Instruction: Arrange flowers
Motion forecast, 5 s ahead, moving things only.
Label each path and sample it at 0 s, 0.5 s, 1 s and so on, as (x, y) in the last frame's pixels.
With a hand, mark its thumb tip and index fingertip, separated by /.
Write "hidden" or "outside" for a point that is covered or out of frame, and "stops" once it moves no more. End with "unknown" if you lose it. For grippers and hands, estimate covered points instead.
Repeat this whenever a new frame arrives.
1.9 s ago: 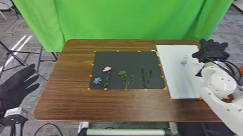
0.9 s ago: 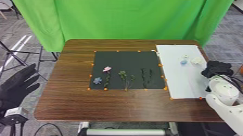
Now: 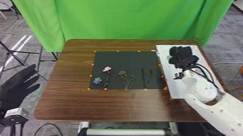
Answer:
pale blue round flower: hidden (128, 57) (126, 60) (124, 63) (122, 65) stops
right hand: (170, 62)/(172, 55) (128, 60)/(126, 53) (126, 63)/(124, 56) (125, 65)/(122, 59) (124, 68)/(121, 62) (123, 69)/(121, 63) (122, 68)/(121, 59) (121, 66)/(122, 56) (133, 62)/(130, 53) (131, 62)/(127, 55) (126, 65)/(122, 60)

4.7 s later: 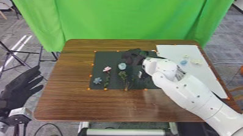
right hand: (126, 63)/(122, 57) (126, 67)/(122, 62) (126, 67)/(122, 63) (147, 57)/(149, 49) (180, 59)/(186, 51) (184, 64)/(190, 57) (181, 65)/(185, 58) (179, 65)/(181, 59) (169, 61)/(171, 55) (152, 66)/(153, 61) (136, 72)/(135, 66)

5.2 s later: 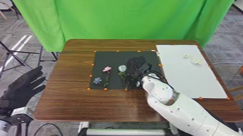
large white flower: (196, 61) (196, 61) (196, 61) (196, 61) hidden hidden hidden (141, 56) (147, 58) (146, 62) (146, 63)
right hand: (129, 74)/(128, 69) (130, 75)/(129, 69) (129, 71)/(129, 65) (156, 57)/(161, 48) (177, 63)/(180, 57) (181, 65)/(183, 60) (160, 62)/(159, 55) (143, 60)/(142, 52) (148, 62)/(146, 55) (149, 64)/(148, 56) (152, 58)/(155, 47)

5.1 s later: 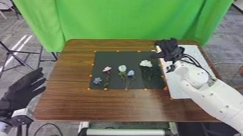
left hand: (46, 88)/(46, 79) (46, 88)/(46, 79) (47, 87)/(47, 78) (47, 87)/(47, 79) (47, 87)/(47, 79) (47, 87)/(47, 79) (47, 87)/(47, 79) (46, 87)/(47, 79) (42, 81)/(41, 73) (43, 76)/(39, 66) (47, 76)/(42, 65)
right hand: (153, 57)/(156, 45) (179, 56)/(182, 44) (183, 62)/(186, 53) (176, 64)/(178, 56) (169, 66)/(170, 60) (162, 74)/(162, 67) (158, 77)/(157, 71) (155, 76)/(154, 69) (162, 65)/(158, 51) (173, 61)/(174, 50) (171, 68)/(175, 60)

